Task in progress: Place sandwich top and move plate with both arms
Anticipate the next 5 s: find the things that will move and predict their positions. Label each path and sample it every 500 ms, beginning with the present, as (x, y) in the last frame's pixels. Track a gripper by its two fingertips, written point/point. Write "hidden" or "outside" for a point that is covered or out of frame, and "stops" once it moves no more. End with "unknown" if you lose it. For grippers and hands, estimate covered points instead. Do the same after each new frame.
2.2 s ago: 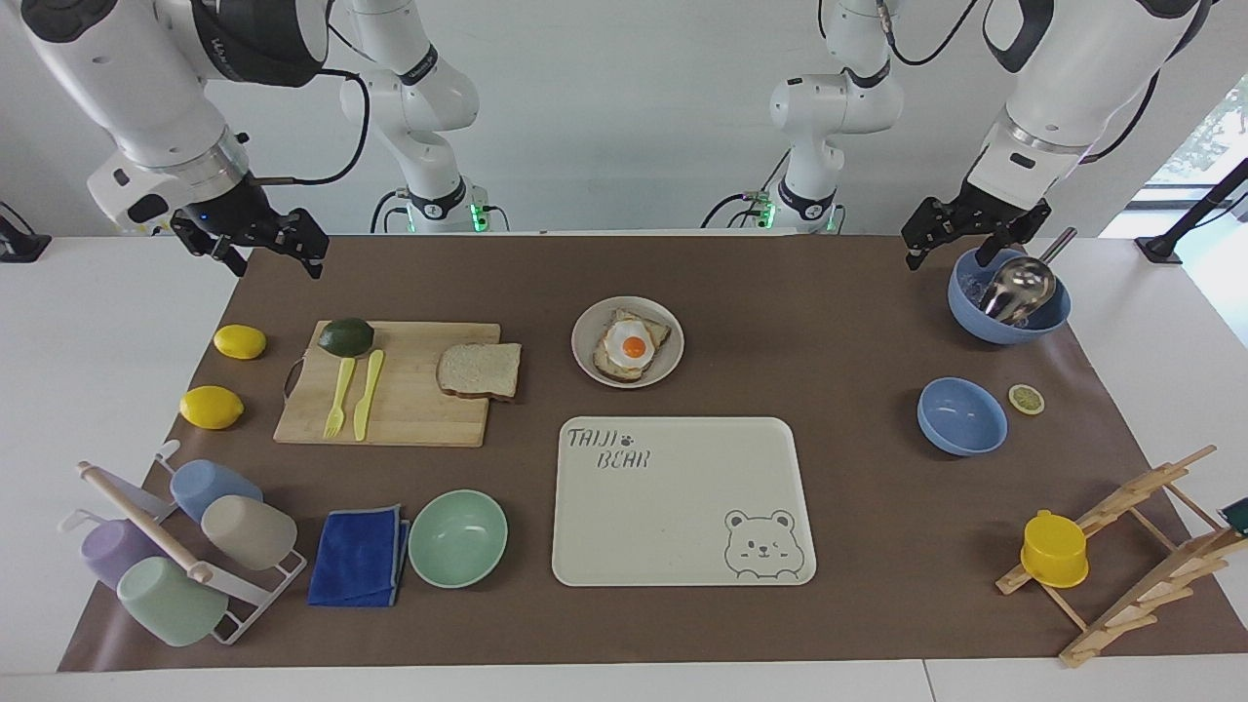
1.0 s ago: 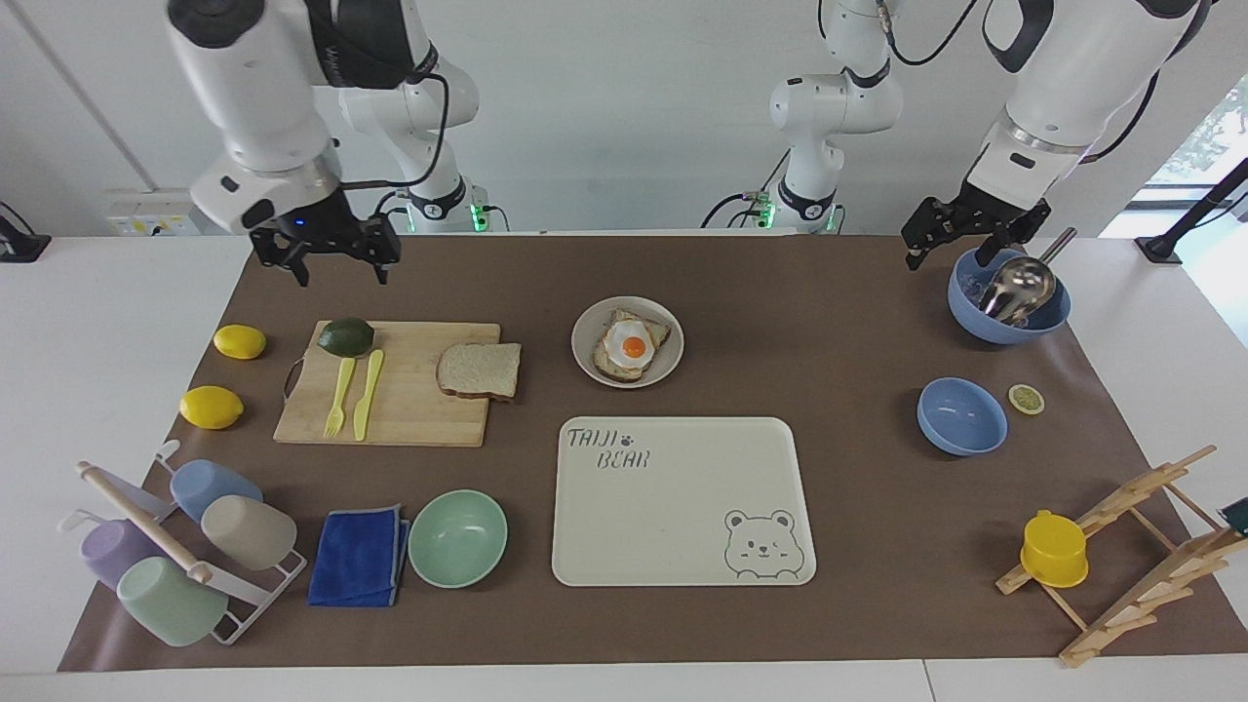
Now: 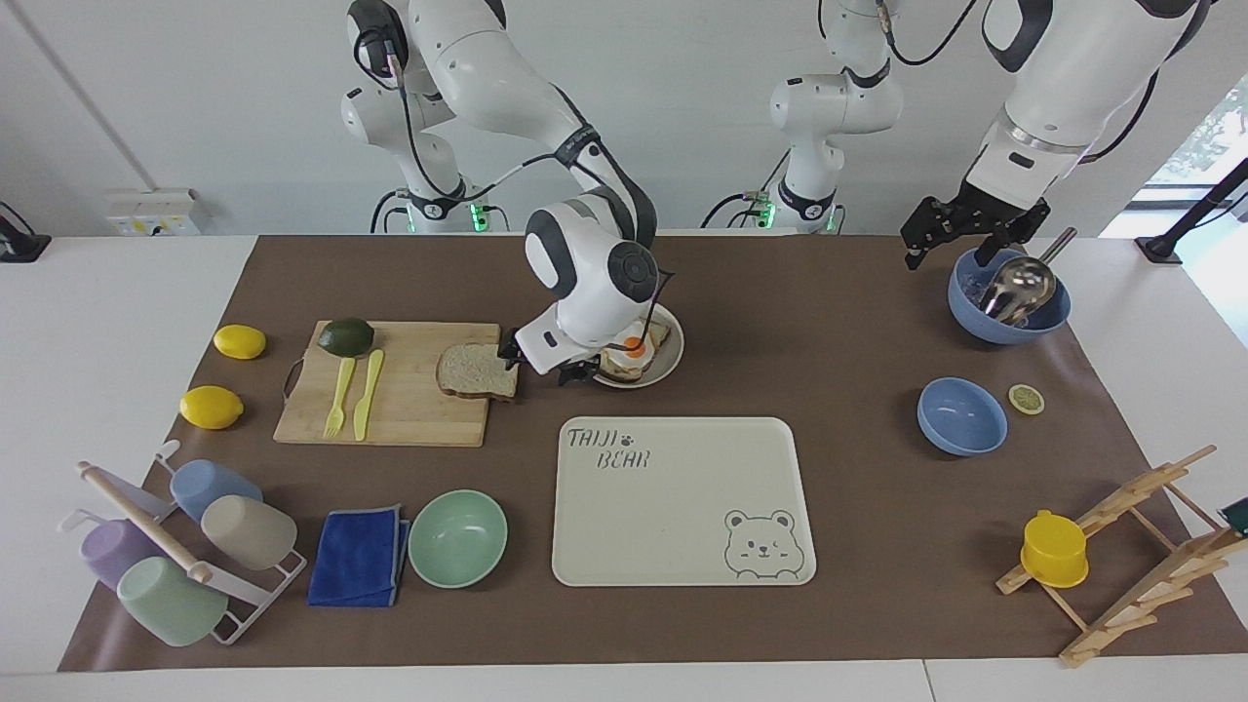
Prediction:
plain bread slice: (478, 371) (478, 371) (478, 371) (476, 371) (472, 371) (498, 364) (581, 343) (626, 343) stops
robot's left gripper: (915, 263)/(980, 260) (916, 263)/(981, 259) (913, 261)/(976, 257) (913, 259)/(977, 255) (913, 259)/(977, 255) (913, 259)/(977, 255) (914, 260)/(978, 255) (911, 263)/(974, 258) (906, 265)/(968, 261) (868, 284)/(928, 282) (732, 303)/(783, 306)
robot's right gripper: (509, 365)/(558, 380) (500, 365)/(539, 376) (489, 360)/(528, 370) (485, 360)/(522, 368) (493, 361)/(510, 365) (514, 351)/(521, 352) (608, 316)/(613, 317) (650, 323)/(654, 323) (650, 327)/(674, 329) (490, 305)/(553, 316) (333, 294)/(401, 301)

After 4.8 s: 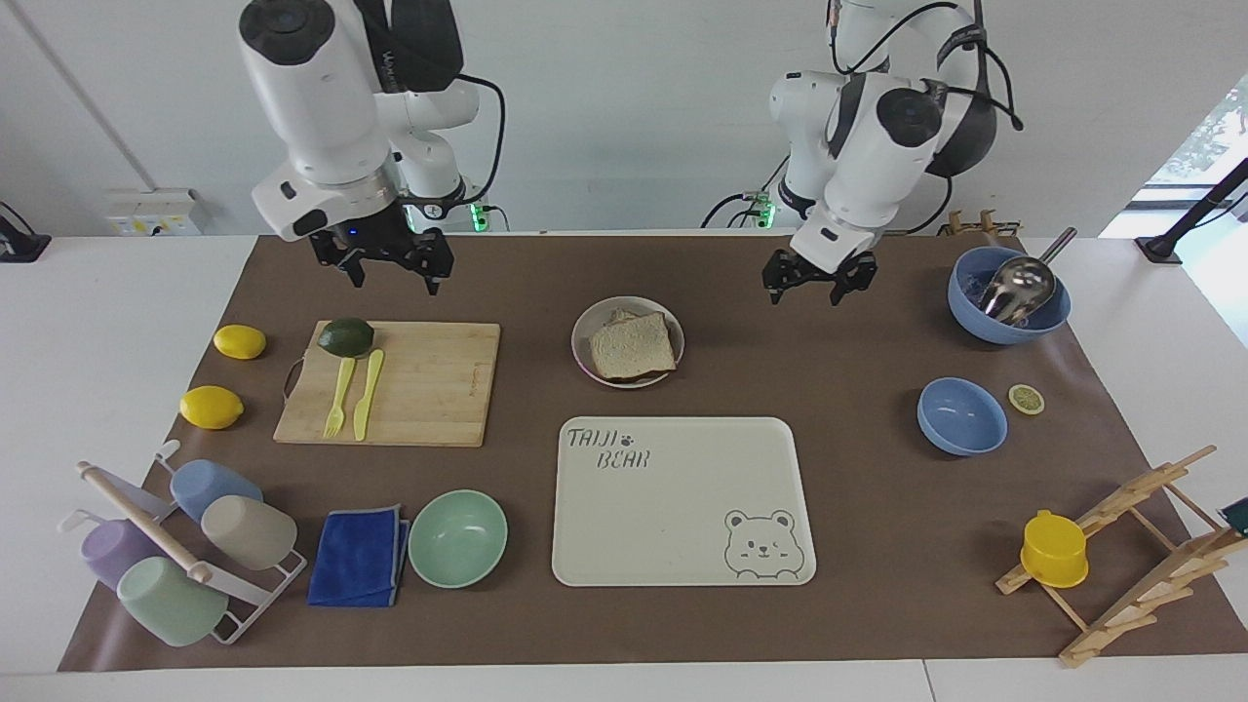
plain bread slice: (632, 347) (632, 347) (632, 347) (632, 347) (633, 350) (636, 357) (646, 363) (669, 388) (687, 446) (691, 487) (694, 494)
round beige plate: (628, 341) (628, 341) (628, 341) (628, 341) (628, 343) (628, 350) (637, 354) (656, 375) (670, 432) (675, 471) (679, 480)
bread slice with fried egg: (630, 345) (630, 345) (630, 345) (630, 345) (630, 347) (632, 354) (641, 357) (661, 380) (678, 438) (683, 477) (686, 486)
robot's left gripper: (775, 299)/(830, 300) (696, 318)/(740, 322) (680, 339)/(713, 342) (674, 346)/(697, 347) (673, 349)/(693, 350) (678, 349)/(680, 349) (685, 353)/(687, 353) (718, 361)/(720, 361) (733, 431)/(735, 431) (735, 461)/(737, 461) (739, 470)/(740, 470)
robot's right gripper: (363, 282)/(431, 290) (326, 303)/(391, 308) (309, 294)/(375, 296) (293, 291)/(359, 292) (260, 282)/(327, 287) (254, 268)/(323, 273) stops

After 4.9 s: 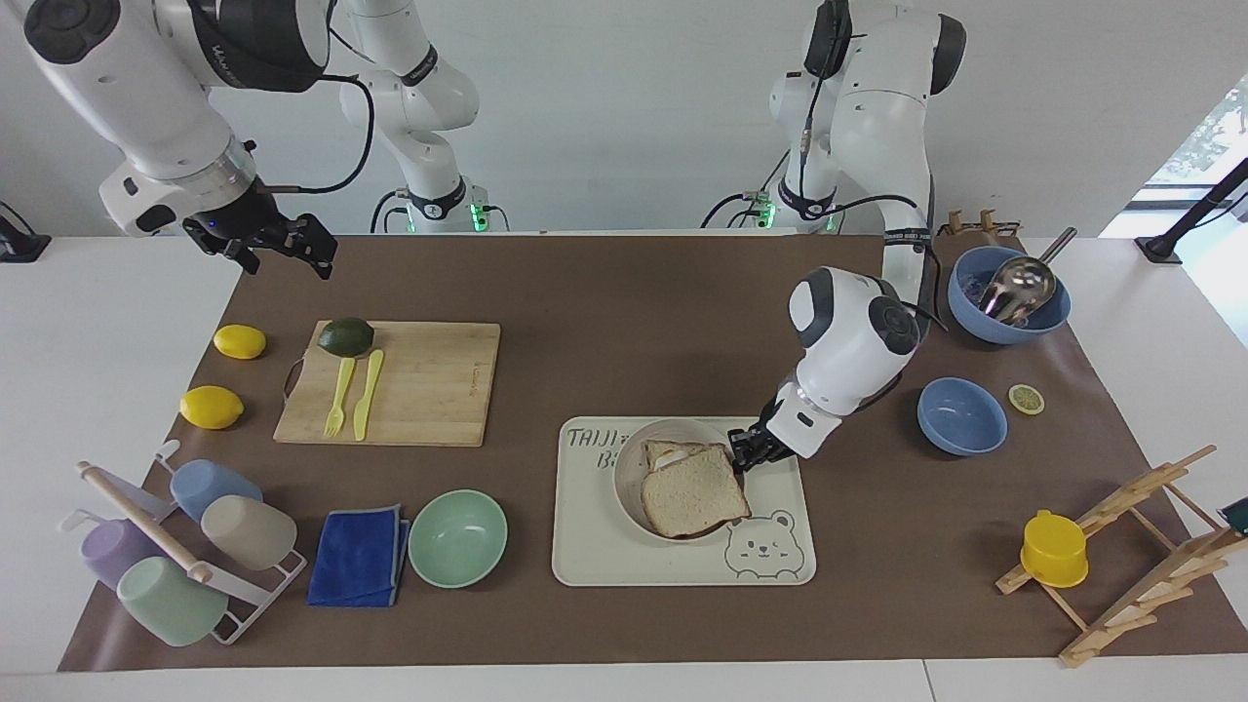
robot's left gripper: (739, 468)/(740, 468) (738, 474)/(753, 474) (777, 461)/(825, 463) (875, 373)/(931, 375) (948, 257)/(1009, 255) (953, 186)/(1016, 182) (950, 188)/(1015, 183) (942, 201)/(1006, 196) (937, 268)/(1000, 263) (930, 252)/(994, 248) (939, 252)/(1002, 247)

